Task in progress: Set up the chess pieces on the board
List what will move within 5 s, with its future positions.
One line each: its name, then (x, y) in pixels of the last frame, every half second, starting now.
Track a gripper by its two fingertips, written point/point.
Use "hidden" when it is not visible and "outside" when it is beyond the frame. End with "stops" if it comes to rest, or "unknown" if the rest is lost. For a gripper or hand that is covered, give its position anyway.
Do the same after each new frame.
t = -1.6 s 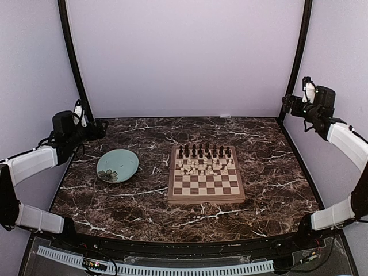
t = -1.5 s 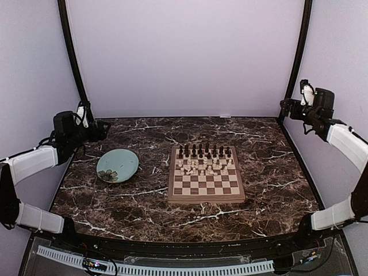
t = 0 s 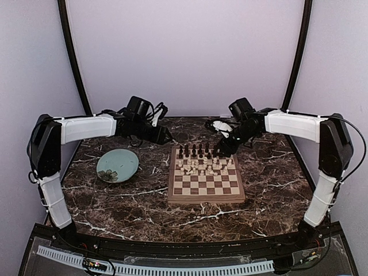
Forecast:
tall white chess piece: (205, 163) (205, 163) (205, 163) (205, 163) (208, 155) (214, 154) (221, 169) (212, 181) (209, 187) stops
robot's left gripper: (162, 136)/(171, 139) (148, 120)/(157, 120) (143, 118)/(152, 118) (142, 117)/(150, 117) (139, 114)/(148, 114) (167, 126)/(175, 132) (126, 117)/(136, 118) (124, 123)/(135, 124) stops
robot's right gripper: (214, 154)/(219, 145) (206, 156)/(210, 149) (204, 158)/(206, 154) (204, 156)/(205, 155) (206, 149)/(207, 148) (218, 148)/(218, 147) (220, 166)/(221, 165) (210, 179)/(211, 178) (208, 184)/(208, 183) (208, 190)/(210, 180) (210, 180)/(212, 172)

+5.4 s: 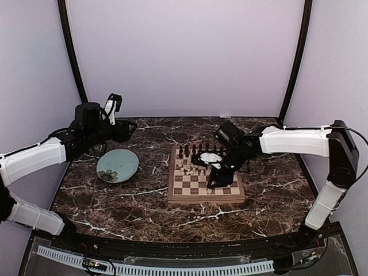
white knight: hidden hidden hidden hidden (225, 170) (225, 170) (225, 170) (227, 169) (227, 179) (227, 189) (228, 189)
robot's right gripper: (209, 187)/(210, 179) (209, 185)/(210, 183) (203, 186)/(203, 184) (201, 187)/(203, 179) (219, 161)/(221, 157) (224, 167)/(227, 163) (224, 170)/(227, 166) (226, 168)/(228, 165) (229, 179)/(230, 176) (227, 188)/(228, 184) (227, 188)/(228, 185)

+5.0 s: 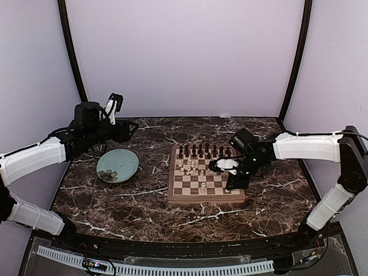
white pawn: hidden hidden (229, 163) (229, 163) (229, 163) (229, 162) (235, 161) (233, 174) (231, 179) (232, 181) (233, 183)
robot's right gripper: (227, 188)/(228, 185) (226, 191)/(228, 184) (230, 158)/(233, 154) (230, 163)/(233, 159) (228, 162)/(232, 159) (228, 161)/(230, 159) (233, 158)/(235, 157) (231, 174)/(232, 173) (231, 178)/(232, 177) (232, 180)/(233, 179) (233, 182)/(234, 180)

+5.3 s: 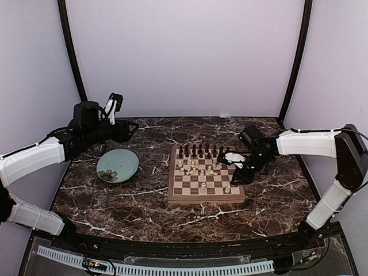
robot's right gripper: (232, 184)/(234, 179) (222, 161)/(224, 158) (220, 164)/(222, 161) (220, 164)/(221, 162) (219, 163)/(220, 162) (224, 163)/(225, 162) (225, 158)/(227, 156) (224, 160)/(226, 158) (223, 161)/(226, 159) (223, 161)/(225, 159) (226, 162)/(228, 160)

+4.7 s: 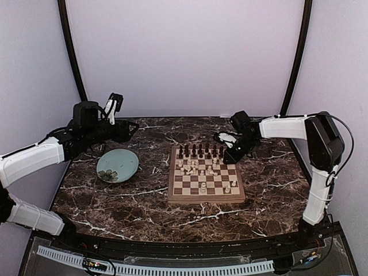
white pawn: (225, 164) (227, 167) (226, 165) (222, 150) (218, 154) (216, 154) (216, 154) (216, 153) (219, 152) hidden hidden
robot's left gripper: (128, 123)/(139, 126) (130, 123)/(140, 126) (133, 125)/(143, 128) (178, 135)/(184, 134) (205, 150)/(209, 146) (212, 152)/(215, 147) (214, 155)/(217, 151) (216, 154)/(218, 150) (217, 153)/(218, 152) (230, 146)/(232, 147) (233, 173)/(234, 175)
robot's right gripper: (225, 162)/(227, 160) (226, 166)/(229, 163) (227, 165)/(229, 163) (224, 154)/(225, 152) (221, 158)/(221, 156) (219, 157)/(219, 155) (219, 157)/(219, 155) (218, 156)/(219, 154) (219, 156)/(220, 153) (252, 141)/(256, 138) (256, 145)/(262, 142)

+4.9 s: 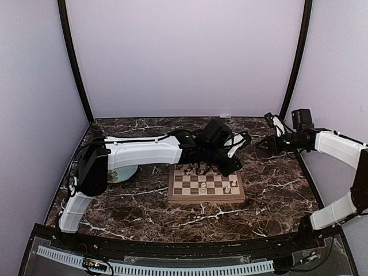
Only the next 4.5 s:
robot's left gripper: (238, 164)/(240, 166) (228, 176)/(230, 178) (227, 180)/(228, 182) (227, 182)/(228, 184) (225, 181)/(228, 185) (223, 177)/(228, 183) (207, 147)/(214, 153) (175, 148)/(183, 151) (172, 141)/(179, 143) (172, 141)/(179, 143)
robot's right gripper: (256, 146)/(262, 143) (255, 146)/(260, 144) (254, 148)/(259, 145) (254, 148)/(259, 145) (254, 148)/(259, 146) (254, 149)/(259, 146) (253, 150)/(258, 147) (224, 153)/(228, 149) (216, 157)/(220, 153) (214, 160)/(218, 156)

